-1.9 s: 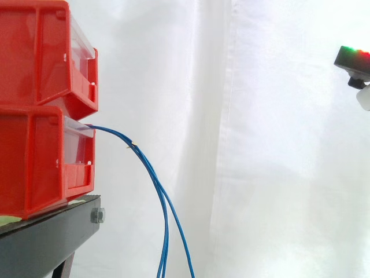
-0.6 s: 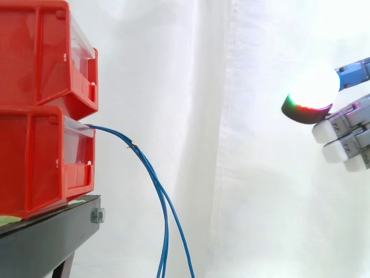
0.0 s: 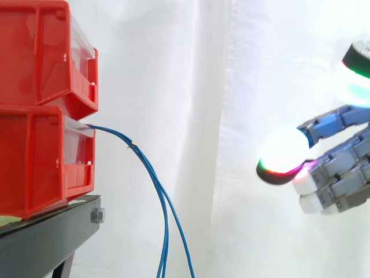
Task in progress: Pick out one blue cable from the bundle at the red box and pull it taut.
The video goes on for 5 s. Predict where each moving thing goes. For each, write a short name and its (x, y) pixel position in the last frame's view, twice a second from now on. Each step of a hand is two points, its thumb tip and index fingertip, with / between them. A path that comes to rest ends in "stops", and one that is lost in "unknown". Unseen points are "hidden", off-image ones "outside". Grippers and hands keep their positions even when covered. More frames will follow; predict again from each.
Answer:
five-fingered robot hand: (350, 88)/(272, 156) (325, 139)/(260, 186) (262, 161)/(211, 205) (213, 163)/(169, 211) (197, 199)/(149, 246) (170, 195)/(120, 246) (173, 176)/(117, 235) (173, 158)/(111, 221) (172, 141)/(105, 202) (173, 130)/(104, 187) (173, 132)/(113, 180)

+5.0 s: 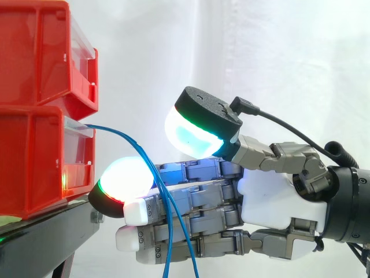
blue cable with tape mark: (159, 178) (157, 179) (157, 179) (162, 175) (167, 172) (171, 168) (174, 165) (174, 165) (177, 164) stops
blue cable: (158, 180) (157, 181) (157, 181) (161, 177) (166, 174) (171, 170) (174, 167) (174, 167) (176, 165) stops
blue cable: (163, 184) (161, 184) (161, 184) (166, 180) (171, 177) (176, 173) (179, 171) (178, 171) (180, 170) stops
five-fingered robot hand: (173, 132)/(113, 180) (173, 138)/(119, 185) (173, 142)/(120, 186) (174, 133)/(121, 171) (174, 132)/(126, 166) (175, 131)/(131, 161) (174, 133)/(136, 160) (172, 140)/(141, 164) (172, 142)/(144, 161) (173, 142)/(145, 159) (180, 155)/(147, 159)

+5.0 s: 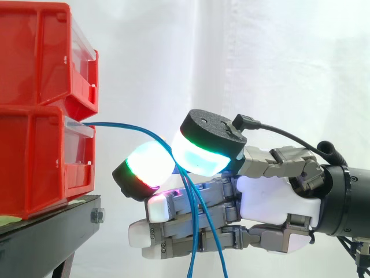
blue cable with tape mark: (177, 163) (182, 160) (184, 159) (185, 159) (186, 158) (189, 157) (188, 156) (188, 156) (191, 155) (192, 154) (189, 156)
blue cable: (176, 165) (180, 162) (183, 161) (184, 161) (185, 160) (187, 159) (185, 161) (179, 166) (166, 171) (160, 173) (159, 174)
blue cable: (181, 169) (186, 166) (188, 165) (189, 164) (189, 164) (191, 162) (189, 161) (190, 159) (193, 158) (194, 158) (190, 160)
five-fingered robot hand: (180, 155)/(147, 159) (184, 151)/(149, 156) (178, 141)/(153, 155) (181, 143)/(156, 155) (186, 148)/(159, 154) (184, 139)/(162, 153) (184, 146)/(166, 159) (197, 182)/(173, 164) (187, 145)/(176, 162) (179, 130)/(176, 160) (179, 135)/(173, 159)

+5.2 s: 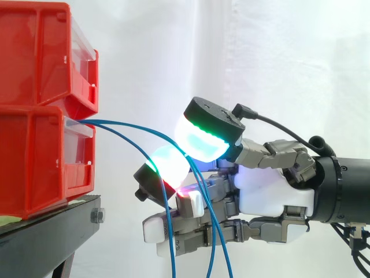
blue cable with tape mark: (187, 157) (185, 157) (183, 157) (184, 159) (183, 160) (181, 160) (179, 157) (179, 160) (181, 158) (190, 145) (193, 142)
blue cable: (158, 174) (156, 175) (154, 176) (154, 176) (154, 176) (154, 176) (153, 177) (153, 177) (153, 177) (149, 178) (149, 177)
blue cable: (187, 162) (185, 161) (183, 161) (183, 163) (181, 164) (180, 165) (176, 166) (175, 167) (175, 167) (168, 167) (171, 164)
five-fingered robot hand: (182, 139)/(171, 159) (188, 150)/(170, 158) (192, 156)/(168, 158) (183, 142)/(166, 159) (181, 130)/(165, 160) (193, 155)/(165, 161) (187, 156)/(166, 161) (183, 151)/(165, 161) (186, 119)/(164, 158) (200, 123)/(170, 141) (201, 120)/(171, 138)

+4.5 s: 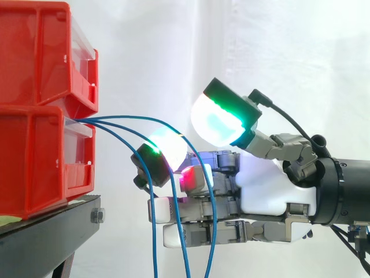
blue cable with tape mark: (190, 145) (193, 142) (196, 138) (199, 134) (204, 135) (210, 136) (212, 137) (206, 140) (212, 140) (222, 139) (225, 141)
blue cable: (168, 167) (171, 164) (174, 160) (177, 157) (180, 157) (183, 157) (184, 158) (183, 160) (175, 165) (169, 167) (169, 168)
five-fingered robot hand: (200, 123)/(170, 141) (201, 120)/(171, 138) (203, 116)/(172, 134) (204, 113)/(173, 131) (203, 110)/(174, 132) (203, 108)/(176, 133) (202, 107)/(176, 134) (203, 109)/(177, 138) (202, 109)/(178, 140) (202, 110)/(178, 141) (202, 112)/(178, 143)

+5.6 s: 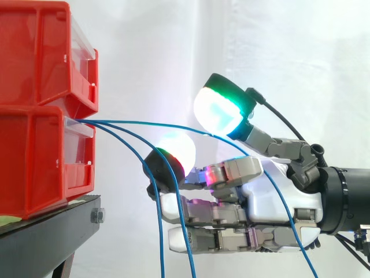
blue cable with tape mark: (228, 142) (209, 150) (209, 153) (203, 158) (211, 151) (223, 142) (218, 146) (216, 146) stops
five-fingered robot hand: (202, 115)/(179, 146) (200, 120)/(180, 150) (199, 120)/(180, 154) (197, 131)/(179, 167) (199, 119)/(180, 156) (203, 103)/(185, 139) (201, 115)/(185, 147) (198, 123)/(185, 145) (198, 124)/(186, 143) (199, 125)/(188, 145) (199, 126)/(191, 147)

